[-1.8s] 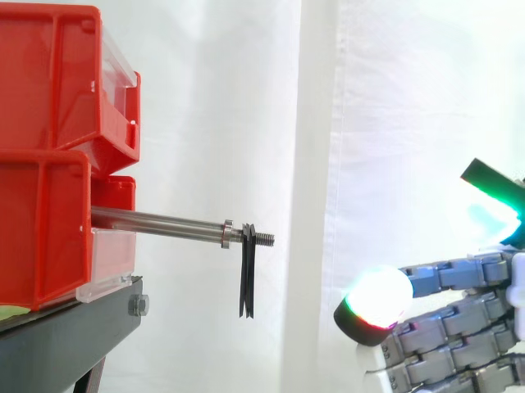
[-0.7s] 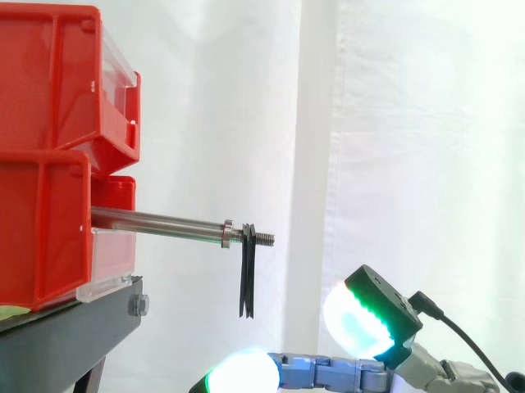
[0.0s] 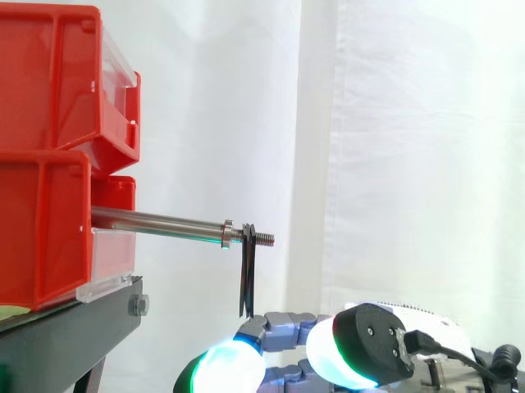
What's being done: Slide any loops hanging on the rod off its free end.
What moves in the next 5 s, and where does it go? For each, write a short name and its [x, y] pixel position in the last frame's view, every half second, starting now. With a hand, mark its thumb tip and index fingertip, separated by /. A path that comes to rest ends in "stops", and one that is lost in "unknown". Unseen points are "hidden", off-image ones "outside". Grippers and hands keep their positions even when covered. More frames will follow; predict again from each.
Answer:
black loop: [244, 270] [244, 270] [244, 270] [244, 270] [244, 270] [248, 270] [242, 268] [239, 250] [240, 240] [255, 276] [277, 284]
black loop: [248, 270] [248, 270] [248, 270] [248, 270] [248, 270] [252, 270] [249, 268] [246, 249] [247, 239] [261, 274] [282, 281]
black loop: [252, 270] [252, 270] [252, 270] [252, 270] [252, 270] [255, 270] [256, 267] [253, 247] [253, 236] [267, 271] [286, 277]
steel rod with threaded end: [182, 228] [182, 228] [182, 228] [182, 228] [182, 228] [182, 228] [182, 228] [181, 223] [180, 220] [182, 233] [183, 239]
robot hand with glowing fingertips: [322, 345]/[221, 373] [301, 326]/[207, 352] [292, 305]/[200, 332] [285, 292]/[197, 318] [281, 288]/[202, 314] [279, 286]/[213, 314] [266, 284]/[218, 314] [269, 263]/[224, 291] [275, 253]/[231, 279] [283, 295]/[244, 327] [310, 294]/[277, 328]

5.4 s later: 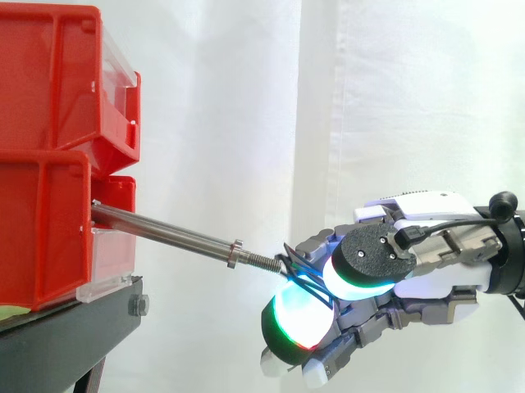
black loop: [304, 281] [327, 275] [336, 267] [345, 260] [345, 262] [345, 264] [341, 265] [340, 271] [344, 282] [354, 287] [353, 287]
black loop: [309, 277] [332, 271] [353, 260] [355, 255] [364, 255] [372, 255] [379, 255] [381, 256] [380, 260] [393, 254] [391, 253]
black loop: [313, 269] [336, 263] [360, 250] [355, 242] [365, 245] [376, 248] [383, 250] [384, 252] [383, 255] [398, 249] [394, 248]
steel rod with threaded end: [185, 239] [185, 238] [185, 236] [184, 232] stops
robot hand with glowing fingertips: [336, 279]/[304, 315] [361, 269]/[331, 307] [377, 260]/[349, 288] [383, 242]/[363, 275] [384, 232]/[365, 268] [385, 223]/[368, 260] [381, 220]/[370, 258] [381, 220]/[369, 257] [386, 221]/[368, 255] [382, 212]/[373, 252] [381, 215]/[372, 252]

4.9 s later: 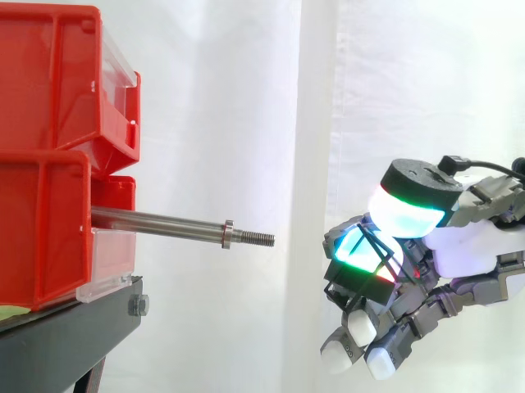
black loop: [390, 257] [393, 243] [383, 261] [380, 267] [382, 268] [396, 289] hidden hidden hidden hidden hidden
black loop: [394, 252] [395, 236] [390, 254] [387, 258] [386, 258] [386, 252] [378, 249] [380, 257] [385, 248] [390, 193] [394, 139]
robot hand with glowing fingertips: [386, 217]/[372, 252] [370, 210]/[373, 252] [377, 215]/[369, 253] [386, 223]/[365, 252] [393, 229]/[363, 249] [386, 222]/[364, 249] [371, 212]/[366, 251] [375, 220]/[368, 257] [380, 211]/[373, 248] [386, 161]/[378, 198] [392, 110]/[383, 147]

